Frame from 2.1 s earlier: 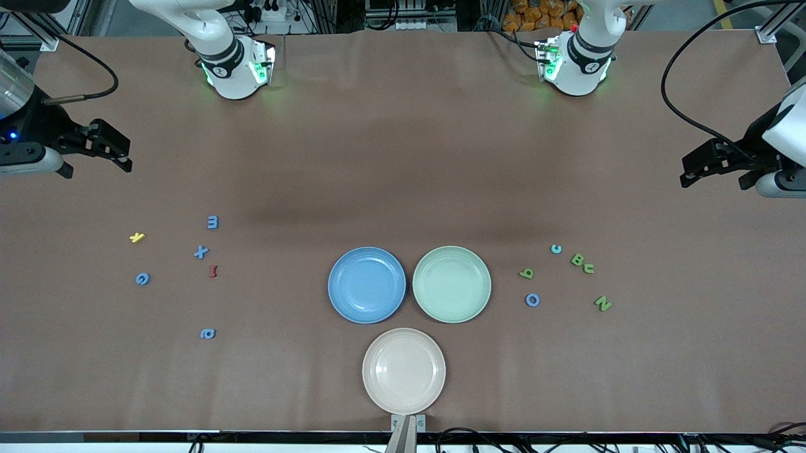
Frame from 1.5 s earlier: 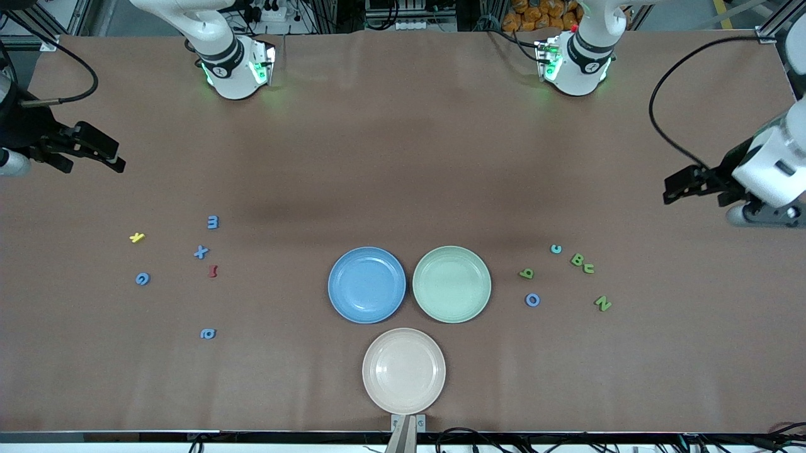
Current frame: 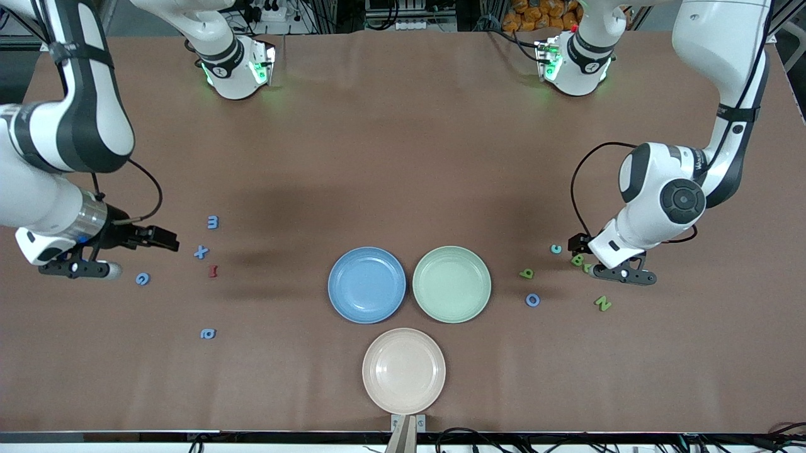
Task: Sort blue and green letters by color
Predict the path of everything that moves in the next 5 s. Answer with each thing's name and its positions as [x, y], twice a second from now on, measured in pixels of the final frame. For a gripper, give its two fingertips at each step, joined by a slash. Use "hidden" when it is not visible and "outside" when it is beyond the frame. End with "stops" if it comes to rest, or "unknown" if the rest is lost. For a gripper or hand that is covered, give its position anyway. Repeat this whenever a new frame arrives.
robot's left gripper: [575, 253]/[610, 259] [575, 260]/[606, 263] [575, 259]/[600, 262] [572, 260]/[595, 260] [573, 263]/[590, 257] [569, 268]/[586, 258] [566, 270]/[584, 256] [566, 270]/[583, 255] [566, 269]/[583, 253] [567, 268]/[581, 254] [568, 266]/[577, 259]
robot's right gripper: [138, 246]/[176, 247] [141, 289]/[180, 290] [146, 299]/[187, 298] [155, 298]/[196, 296] [154, 297]/[197, 294] [147, 298]/[191, 295] [147, 318]/[191, 315] [141, 311]/[183, 309] [135, 332]/[175, 330] [144, 326]/[182, 319] [167, 341]/[203, 335]

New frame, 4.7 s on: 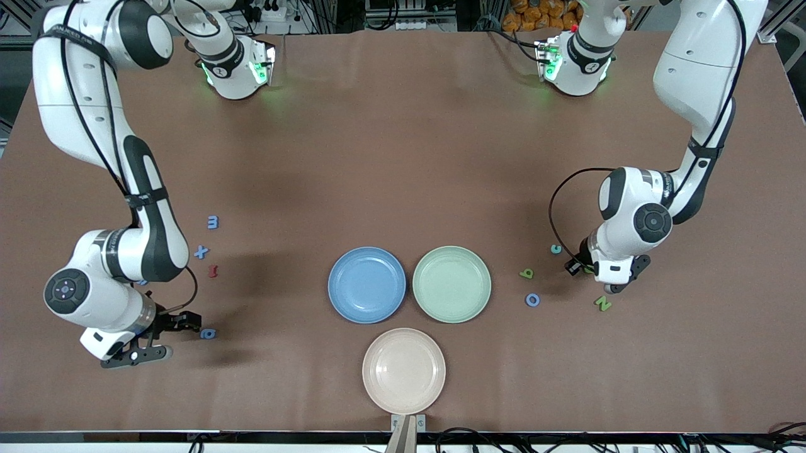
green letter B: hidden hidden [486, 269] [478, 268] [462, 266] stops
robot's left gripper: [569, 266]/[577, 258] [559, 269]/[568, 262] [513, 276]/[524, 271] [464, 270]/[476, 266] [465, 286]/[493, 279] [512, 290]/[548, 294] [523, 273]/[552, 282] [516, 267]/[543, 276] [515, 267]/[538, 273] [516, 267]/[536, 272] [523, 271]/[532, 273]
robot's right gripper: [159, 334]/[195, 328] [180, 342]/[215, 337] [189, 339]/[223, 335] [201, 339]/[214, 338] [203, 338]/[216, 337] [212, 334]/[226, 333] [262, 323]/[277, 320] [290, 292]/[305, 288] [288, 322]/[303, 321] [337, 292]/[351, 291] [339, 289]/[362, 291]

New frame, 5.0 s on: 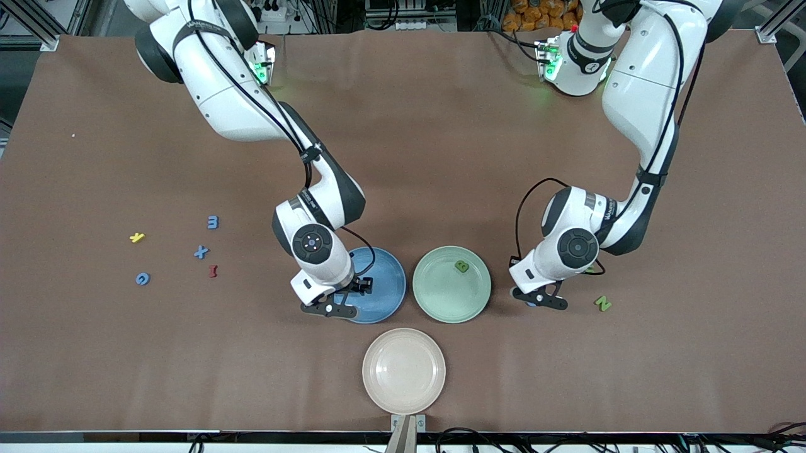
red letter I: [213, 271] [213, 271] hidden [213, 271] [213, 271] [213, 271] [228, 273] [234, 276] stops
robot's left gripper: [523, 271]/[532, 274] [517, 280]/[527, 282] [473, 272]/[483, 274] [463, 280]/[493, 284] [539, 291]/[575, 297] [556, 266]/[589, 268] [569, 266]/[597, 267] [571, 266]/[597, 267] [583, 268]/[607, 269] [581, 268]/[602, 269] [584, 269]/[594, 270]
robot's right gripper: [338, 289]/[362, 291] [294, 294]/[328, 300] [245, 292]/[282, 295] [173, 285]/[210, 284] [135, 275]/[172, 275] [166, 267]/[199, 267] [192, 267]/[223, 269] [191, 267]/[222, 272] [132, 227]/[169, 235] [166, 251]/[193, 267] [177, 256]/[201, 273]

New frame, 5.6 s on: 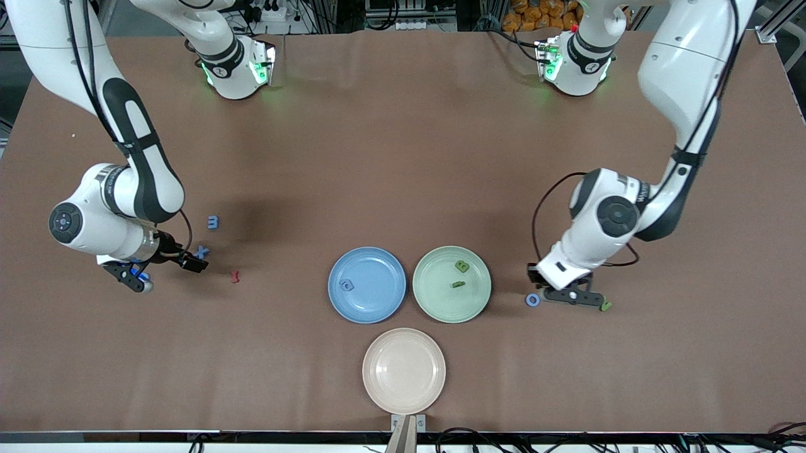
blue letter X: [201, 252] hidden [201, 252] [201, 252] [201, 252] [201, 252] [204, 252] [208, 253] [209, 252] [225, 250] [277, 256]
robot's left gripper: [540, 285]/[550, 286] [474, 279]/[484, 279] [484, 295]/[513, 296] [560, 312]/[596, 321] [591, 308]/[623, 324] [601, 299]/[628, 322] [596, 295]/[620, 316] [596, 295]/[617, 312] [599, 298]/[612, 310] [595, 301]/[604, 309] [557, 297]/[568, 303]
robot's right gripper: [181, 248]/[205, 265] [187, 244]/[211, 260] [194, 240]/[218, 255] [187, 245]/[211, 260] [188, 246]/[211, 261] [186, 250]/[210, 265] [191, 252]/[210, 264] [205, 259]/[209, 261] [206, 257]/[210, 259] [213, 255]/[218, 257] [269, 264]/[274, 267]

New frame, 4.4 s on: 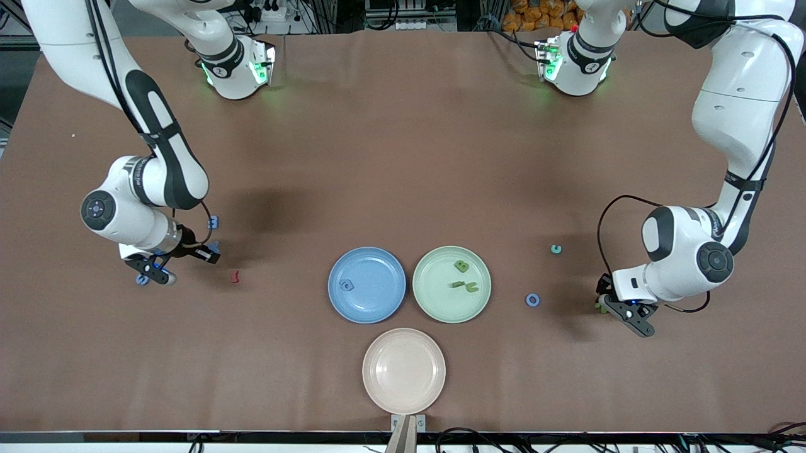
blue letter X: [212, 248] [263, 254] [313, 261] [345, 264] [355, 271] [358, 276] stops
green letter N: [603, 303] hidden hidden hidden hidden hidden [455, 271] stops
robot's left gripper: [599, 301]/[609, 309] [570, 299]/[581, 306] [520, 290]/[532, 295] [475, 273]/[487, 275] [467, 269]/[479, 270] [456, 263]/[468, 264] [457, 274]/[491, 276] [528, 289]/[567, 286] [597, 259]/[643, 254] [618, 219]/[668, 212] [641, 205]/[693, 199]
robot's right gripper: [209, 253]/[214, 256] [251, 262]/[256, 265] [314, 265]/[318, 269] [345, 267]/[350, 271] [344, 264]/[359, 275] [323, 257]/[351, 275] [286, 255]/[316, 269] [233, 255]/[265, 262] [151, 252]/[183, 256] [118, 263]/[152, 266] [106, 268]/[139, 271]

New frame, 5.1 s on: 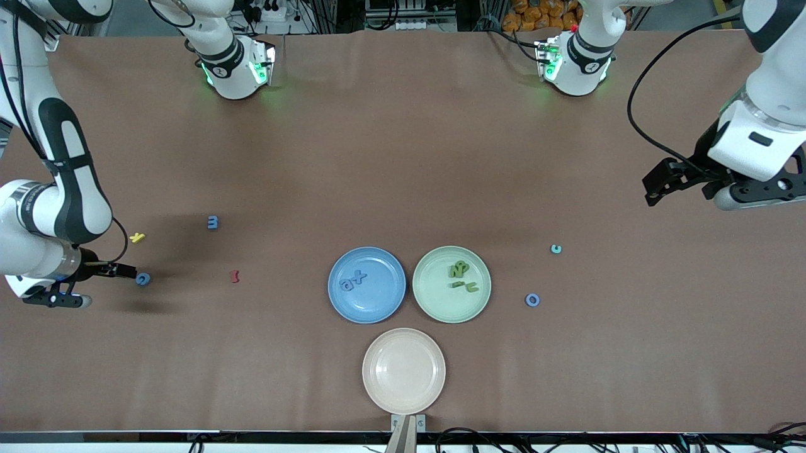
round blue letter G: [142, 278] hidden [142, 278] [143, 278] [145, 278] [148, 278] [174, 275] hidden hidden [355, 303] [356, 303]
robot's left gripper: [650, 203]/[702, 196] [673, 196]/[724, 186] [665, 193]/[717, 185] [657, 195]/[709, 188] [669, 189]/[722, 181] stops
robot's right gripper: [100, 271]/[134, 274] [113, 277]/[144, 282] [126, 277]/[156, 281] [128, 275]/[158, 279] [130, 274]/[157, 278] [141, 276]/[152, 277] [170, 270]/[180, 273] [264, 268]/[274, 276] [331, 274]/[339, 284] [329, 268]/[348, 294] [261, 263]/[288, 282]

